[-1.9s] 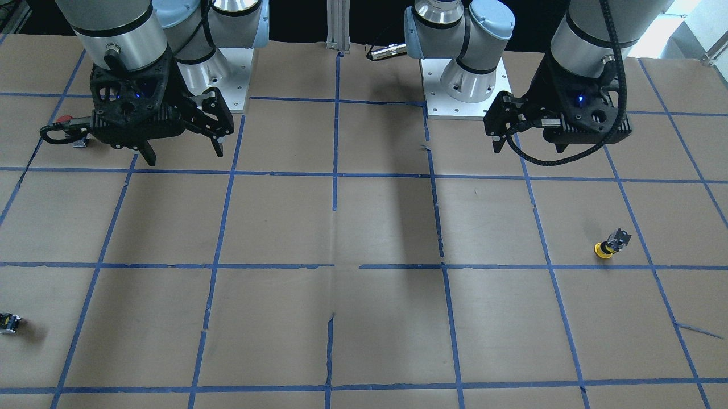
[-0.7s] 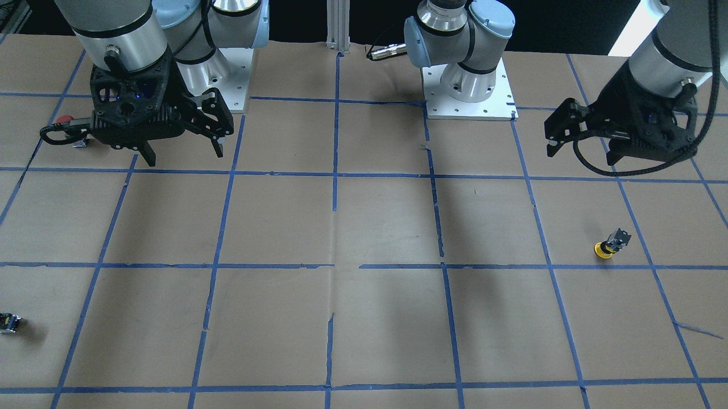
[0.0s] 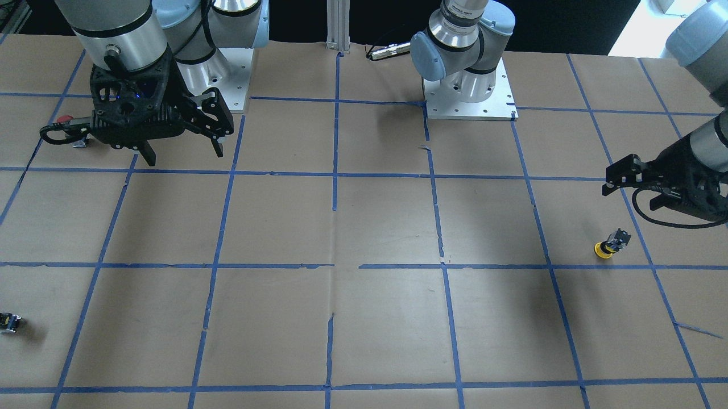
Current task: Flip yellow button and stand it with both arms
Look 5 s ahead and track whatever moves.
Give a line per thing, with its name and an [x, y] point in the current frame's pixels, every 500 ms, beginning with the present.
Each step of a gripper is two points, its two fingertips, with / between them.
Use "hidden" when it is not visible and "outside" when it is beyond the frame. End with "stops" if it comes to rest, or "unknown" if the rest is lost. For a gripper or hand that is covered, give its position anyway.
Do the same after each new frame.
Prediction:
yellow push button: [612, 244] [612, 244] [612, 244] [612, 244] [612, 244] [612, 244] [605, 244] [533, 234] [433, 221] [377, 188] [344, 144]
robot's left gripper: [648, 205]/[604, 192] [665, 233]/[622, 216] [651, 240]/[612, 219] [641, 245]/[604, 225] [634, 247]/[602, 228] [626, 245]/[609, 235] [623, 243]/[610, 235] [548, 247]/[534, 238] [443, 231]/[430, 221] [379, 180]/[368, 167] [339, 129]/[333, 115]

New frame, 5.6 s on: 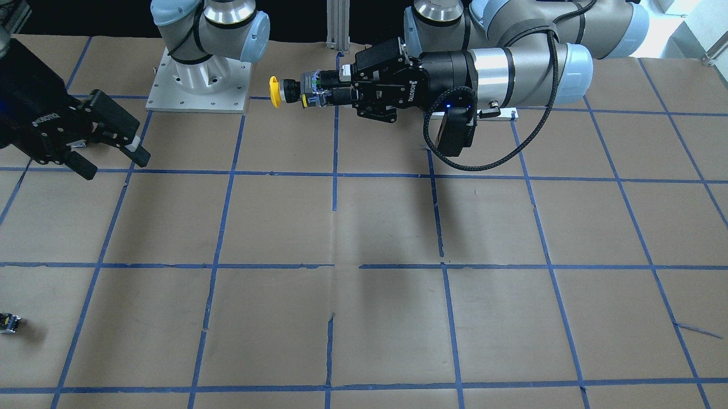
robot's right gripper: [148, 163]/[99, 174] [108, 123]/[97, 138] [125, 67]/[137, 87] [156, 63]/[169, 92] [219, 81]/[224, 111] [258, 86]/[254, 118] [282, 87]/[280, 113] [272, 92]/[279, 115] [277, 91]/[282, 110] [282, 76]/[285, 96] [290, 82]/[291, 94]

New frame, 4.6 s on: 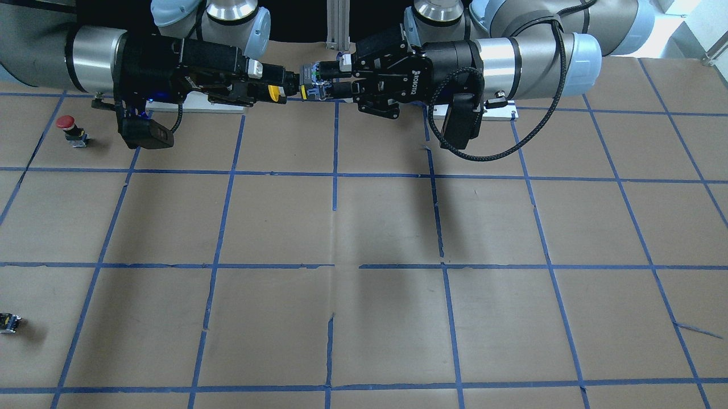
yellow push button: [303, 82] [303, 82] [287, 92] [268, 104] [250, 117] [153, 143] [103, 167] [63, 191] [33, 209] [41, 208] [48, 206]
robot's left gripper: [319, 90]/[316, 72] [319, 89]/[317, 72] [323, 93]/[319, 67] [370, 124]/[373, 84] [413, 164]/[413, 137] [432, 192]/[414, 181] [445, 188]/[410, 183] [474, 169]/[427, 168] [518, 153]/[464, 147] [525, 157]/[471, 149] [529, 154]/[474, 146]
robot's right gripper: [283, 77]/[286, 96] [291, 83]/[292, 93] [291, 82]/[292, 92] [291, 81]/[288, 91] [252, 112]/[238, 122] [159, 139]/[142, 150] [82, 171]/[63, 183] [42, 203]/[23, 217] [41, 204]/[24, 218] [47, 200]/[30, 213] [56, 200]/[39, 214]

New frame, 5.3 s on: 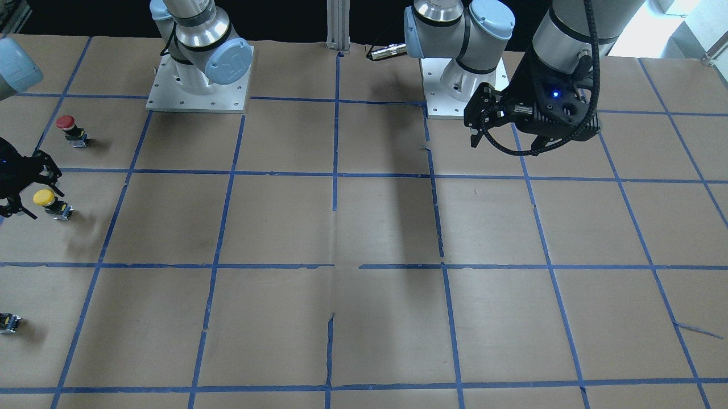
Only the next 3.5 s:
robot's right gripper: [60, 196]/[35, 216] [57, 188]/[15, 214] [40, 187]/outside [47, 160]/outside [146, 141]/[86, 146] [208, 144]/[150, 142] [212, 147]/[153, 144] [208, 160]/[147, 158]

